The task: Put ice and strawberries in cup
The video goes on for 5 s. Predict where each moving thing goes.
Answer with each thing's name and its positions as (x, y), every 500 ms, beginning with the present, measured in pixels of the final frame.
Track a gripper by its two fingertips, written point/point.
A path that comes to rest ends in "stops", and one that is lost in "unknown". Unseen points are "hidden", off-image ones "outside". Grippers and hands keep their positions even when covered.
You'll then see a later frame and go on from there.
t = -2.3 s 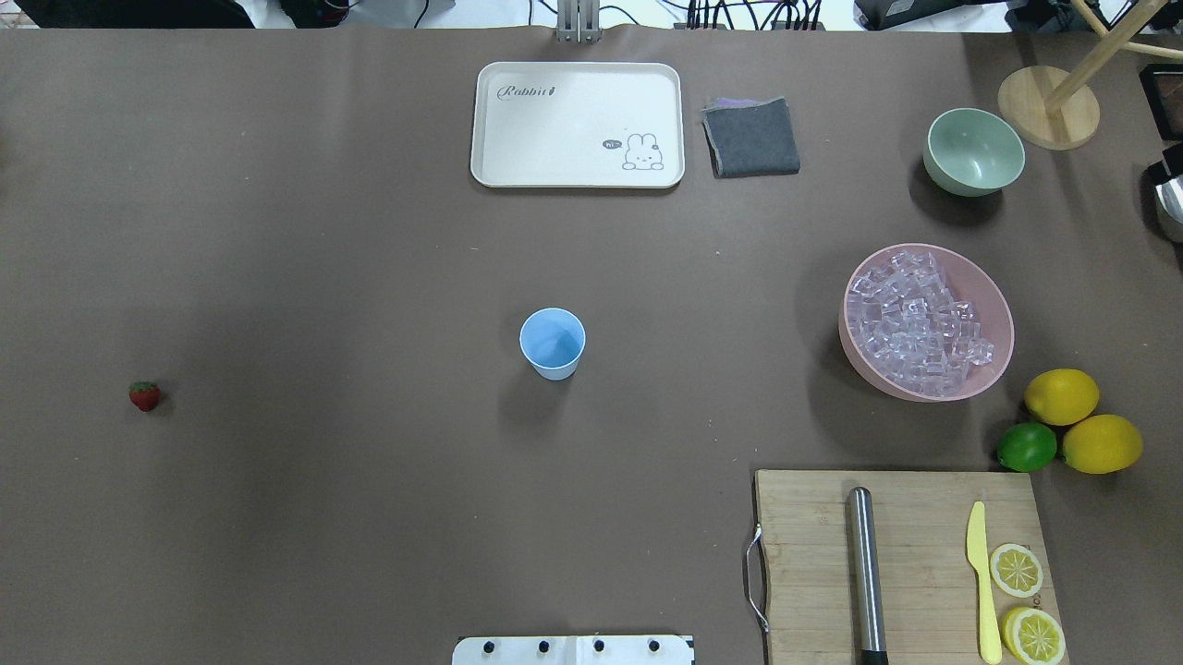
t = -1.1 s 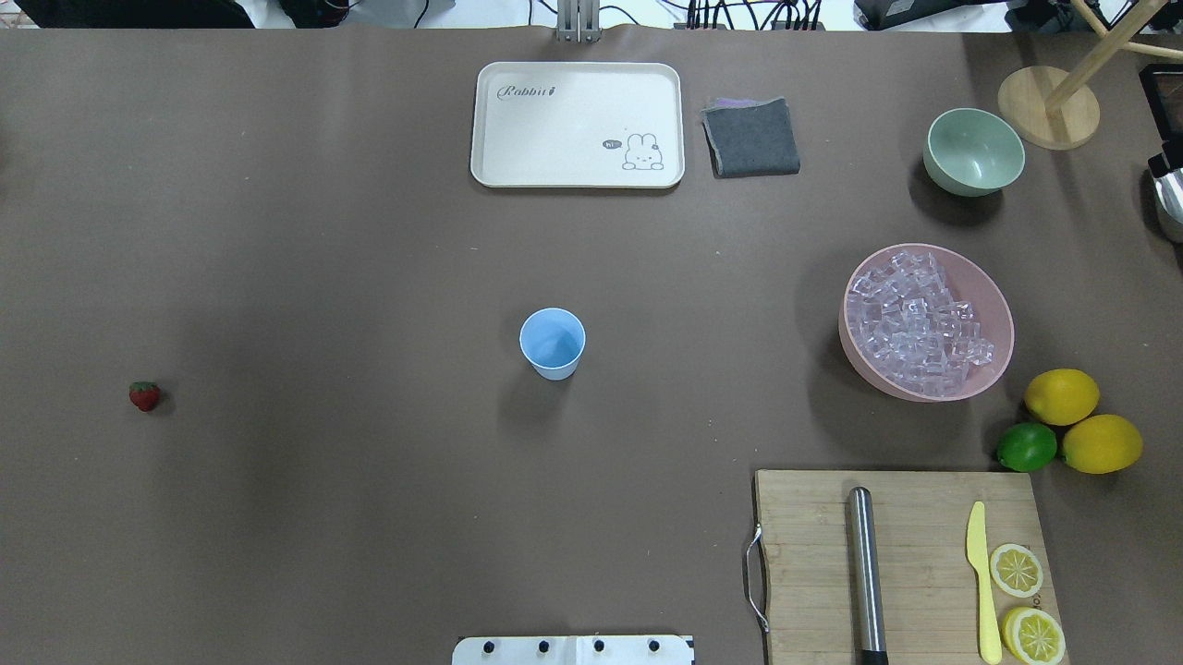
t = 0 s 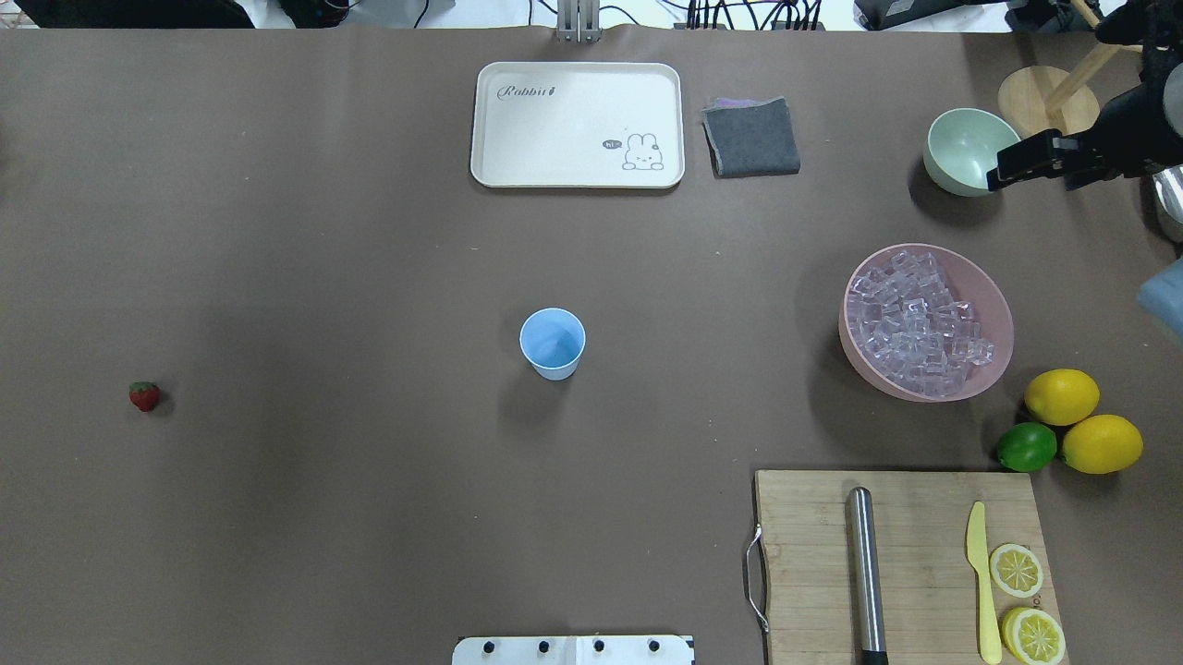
pink bowl of ice: (926, 323) (926, 323) (926, 323) (926, 323) (926, 323) (926, 323) (926, 323) (926, 320) (929, 307) (939, 300) (944, 299)
clear ice cube: (891, 288) (891, 288) (891, 288) (891, 288) (891, 288) (891, 288) (891, 288) (890, 288) (889, 286) (902, 269) (910, 256)
clear ice cube: (915, 353) (915, 353) (915, 353) (915, 353) (915, 353) (915, 353) (915, 353) (915, 351) (918, 337) (928, 331) (932, 331)
robot's left gripper: outside outside outside outside outside outside/(41, 145) (34, 206)/(103, 227) (59, 255)/(123, 277) (87, 324)/(143, 345) (110, 356)/(159, 374) (116, 369)/(155, 382)
robot's right gripper: (990, 184)/(1062, 183) (922, 210)/(993, 219) (898, 249)/(966, 258) (889, 271)/(958, 279) (887, 274)/(956, 281) (886, 271)/(956, 278) (885, 272)/(954, 278) (882, 282)/(940, 286) (879, 284)/(925, 286) (900, 271)/(917, 272) (906, 249)/(924, 250)

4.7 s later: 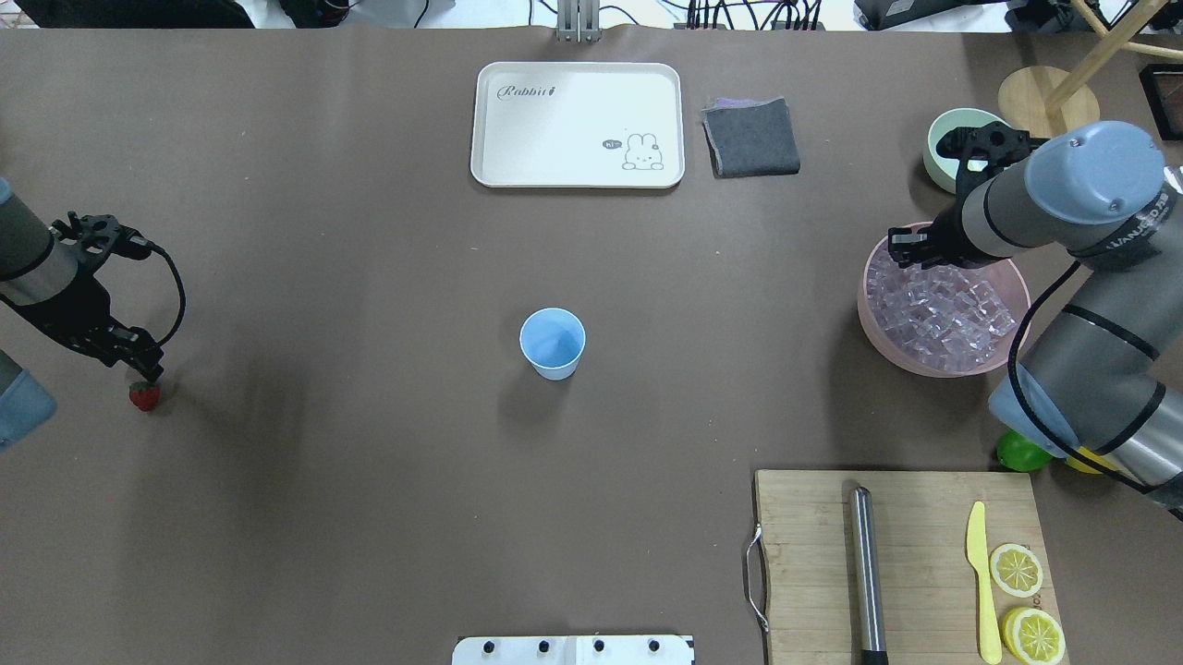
red strawberry: (144, 395) (144, 395) (143, 395) (141, 394) (139, 377) (137, 314) (175, 257) (227, 250) stops
clear ice cube: (908, 262) (912, 253) (915, 249) (919, 244) (925, 227) (909, 195) (851, 174) (787, 172) (692, 213) (606, 257) (571, 285)
robot's left gripper: (113, 359)/(158, 374) (113, 375)/(154, 388) (108, 388)/(143, 399) (124, 387)/(149, 395) (134, 375)/(150, 380) (124, 310)/(141, 313) (148, 214)/(162, 216) (146, 178)/(146, 178) (142, 167)/(142, 167) (142, 161)/(146, 162) (110, 150)/(175, 153)
robot's right gripper: (904, 261)/(921, 262) (907, 246)/(924, 247) (908, 242)/(926, 244) (911, 238)/(929, 239) (922, 223)/(940, 224) (904, 188)/(922, 190) (840, 158)/(858, 159) (742, 170)/(760, 170) (656, 202)/(675, 201) (591, 253)/(610, 251) (557, 285)/(575, 281)

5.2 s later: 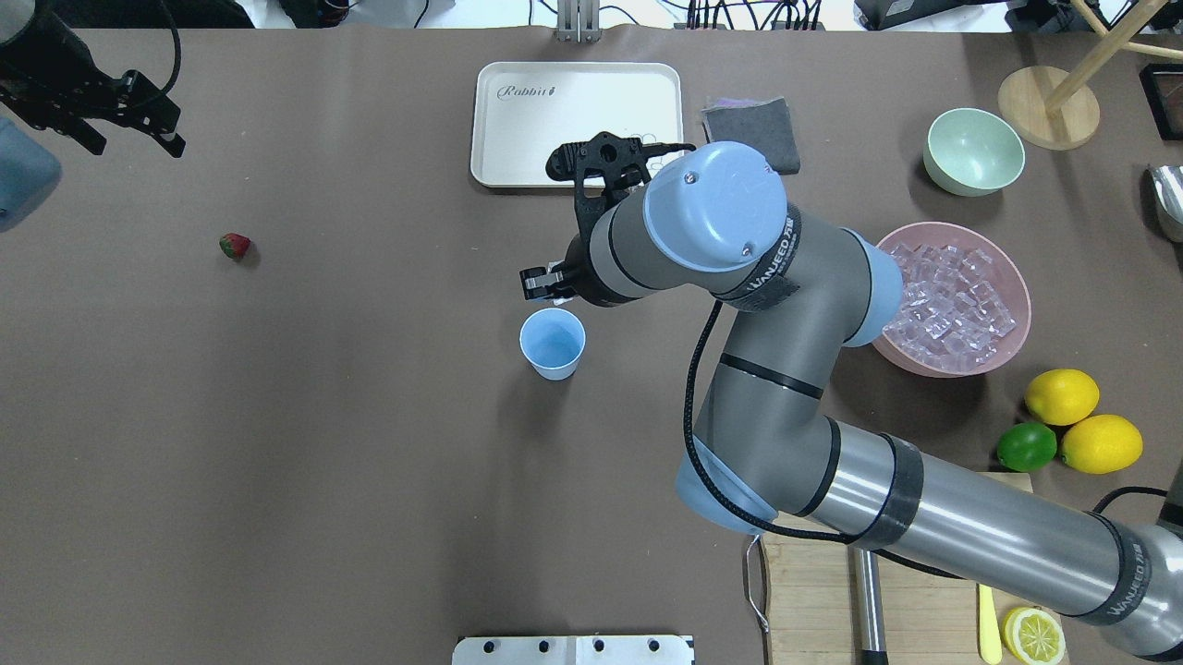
clear ice cube: (556, 297) (549, 314) (547, 341) (549, 351) stops
robot's left gripper: (104, 149)/(178, 152) (101, 153)/(175, 156) (99, 155)/(173, 158) (94, 160)/(168, 163) (94, 158)/(168, 161) (95, 153)/(169, 157) (105, 146)/(178, 151) (120, 149)/(192, 156) (114, 138)/(187, 147) (101, 124)/(176, 136) (91, 118)/(168, 130)
robot's right gripper: (547, 296)/(565, 292) (544, 311)/(562, 307) (541, 326)/(561, 322) (526, 316)/(592, 301) (614, 266)/(681, 247) (723, 236)/(787, 219) (830, 253)/(892, 230) (907, 271)/(966, 240) (927, 287)/(983, 257) (924, 315)/(975, 287) (919, 341)/(960, 317)

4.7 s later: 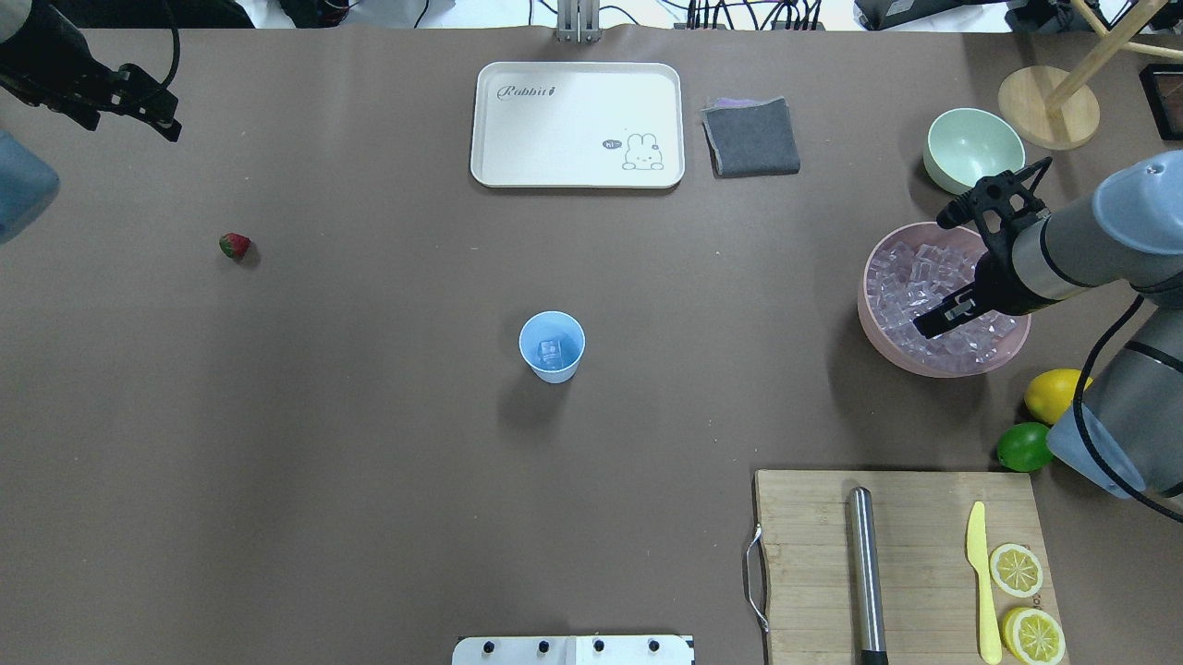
clear ice cube: (932, 331) (930, 332) (932, 324) (941, 304) (935, 260) (879, 212) (770, 207) (680, 236) (609, 287) (581, 299) (553, 310)
robot's left gripper: (98, 123)/(174, 134) (89, 117)/(166, 130) (88, 122)/(165, 135) (92, 126)/(168, 139) (96, 124)/(172, 137) (113, 134)/(188, 148) (109, 139)/(183, 153) (116, 140)/(190, 155) (132, 145)/(203, 161) (127, 153)/(198, 169) (123, 153)/(194, 168)
robot's right gripper: (921, 326)/(968, 299) (919, 346)/(959, 322) (920, 343)/(946, 327) (937, 321)/(955, 311) (932, 264)/(950, 254) (861, 199)/(880, 189) (764, 204)/(783, 195) (672, 252)/(692, 241) (598, 307)/(618, 294) (550, 316)/(570, 304) (550, 327)/(569, 314)

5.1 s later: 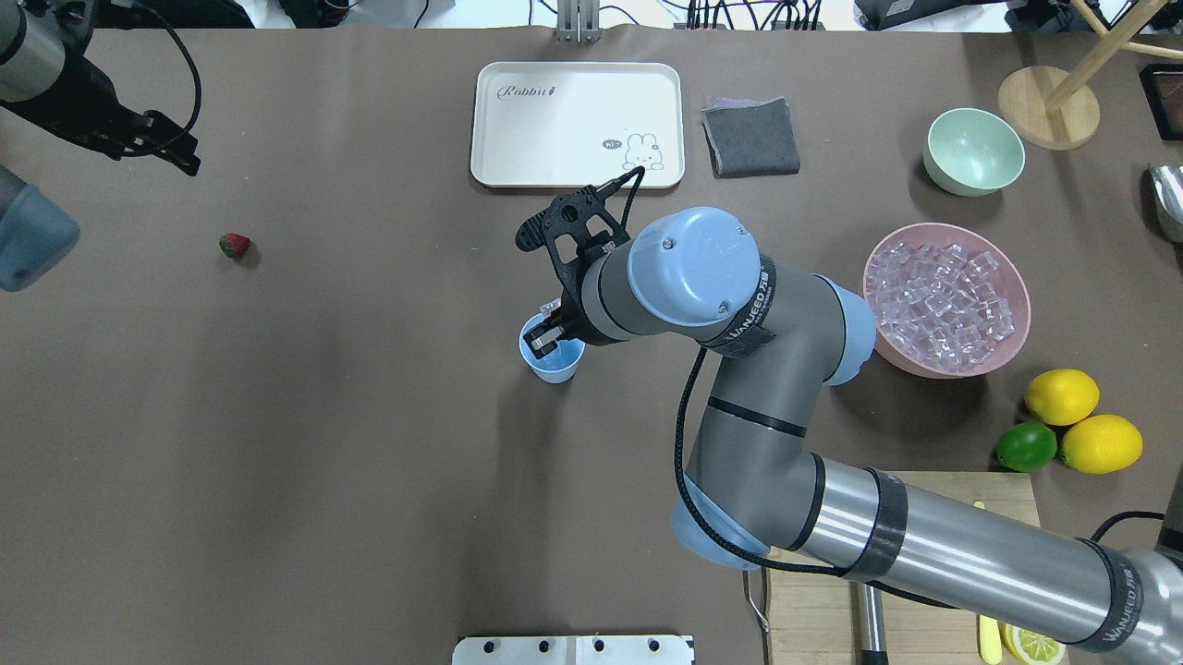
clear ice cube: (549, 312) hidden hidden (547, 347) stops
robot's left gripper: (122, 152)/(193, 168) (114, 157)/(184, 173) (116, 159)/(184, 176) (149, 163)/(215, 182) (198, 163)/(258, 189) (206, 169)/(255, 204) (211, 187)/(253, 226) (217, 208)/(255, 248) (226, 224)/(258, 258) (223, 229)/(249, 257) (222, 228)/(235, 242)
robot's right gripper: (550, 329)/(569, 316) (547, 344)/(567, 330) (546, 332)/(604, 294) (628, 274)/(687, 238) (778, 213)/(832, 180) (928, 194)/(980, 162) (989, 187)/(1042, 156) (1004, 179)/(1059, 148) (1014, 173)/(1070, 142) stops

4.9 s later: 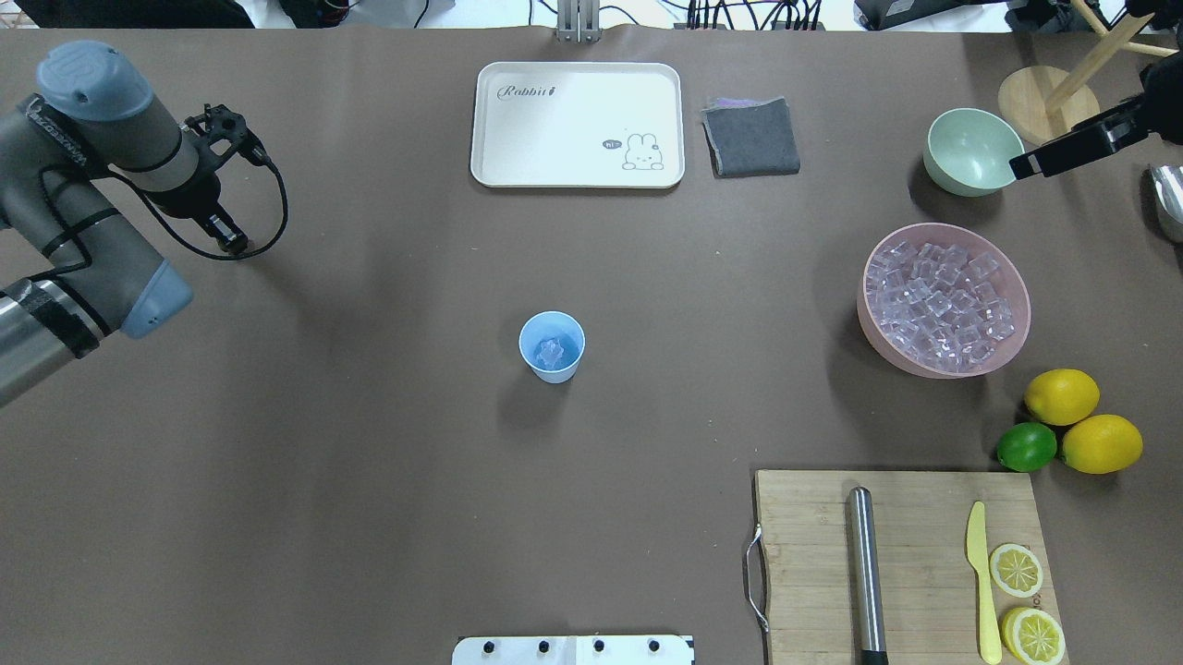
red strawberry: (238, 244) (261, 213) (288, 188) (383, 229) (467, 268) (515, 310) (548, 341) (558, 351) stops
robot's left gripper: (223, 230)/(237, 244) (239, 200)/(253, 214) (296, 181)/(309, 195) (391, 218)/(405, 233) (459, 265)/(474, 280) (517, 317)/(532, 334) (538, 334)/(553, 351) (543, 330)/(559, 348) (527, 303)/(573, 349) (481, 241)/(528, 284) (391, 165)/(435, 209)
robot's right gripper: (1016, 169)/(1074, 138) (1014, 167)/(1072, 137) (1009, 176)/(1066, 148) (1010, 182)/(1067, 156) (1013, 187)/(1071, 163) (1020, 195)/(1077, 171) (1021, 197)/(1079, 172) (1021, 197)/(1079, 172) (1030, 190)/(1088, 165) (1095, 182)/(1154, 157) outside

